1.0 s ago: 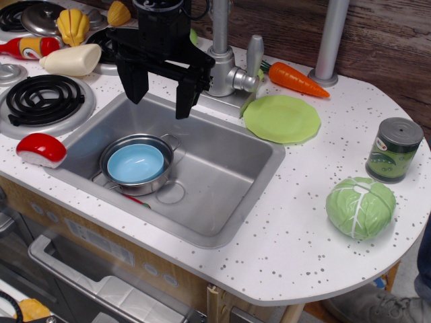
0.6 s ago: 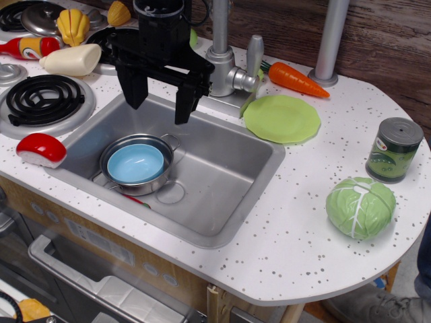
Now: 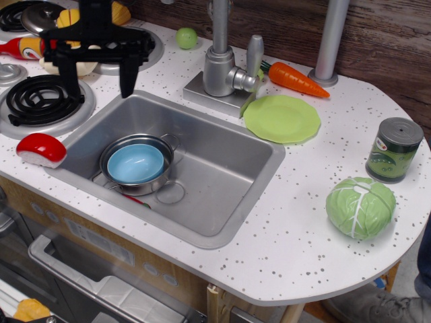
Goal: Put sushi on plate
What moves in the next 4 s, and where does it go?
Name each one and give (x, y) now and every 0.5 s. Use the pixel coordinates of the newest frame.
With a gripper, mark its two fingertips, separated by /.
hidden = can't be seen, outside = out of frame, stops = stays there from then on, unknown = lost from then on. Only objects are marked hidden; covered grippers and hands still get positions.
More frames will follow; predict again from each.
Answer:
red and white sushi: (42, 150) (42, 150) (42, 150) (42, 150) (43, 150) (82, 119) (146, 112) (203, 78) (250, 71)
black robot gripper: (75, 99)/(126, 97) (50, 122)/(98, 115) (24, 146)/(69, 133) (23, 157)/(65, 143) (31, 168)/(63, 156) (66, 133)/(102, 130) (128, 121)/(166, 128) (185, 91)/(221, 96) (234, 83)/(267, 87)

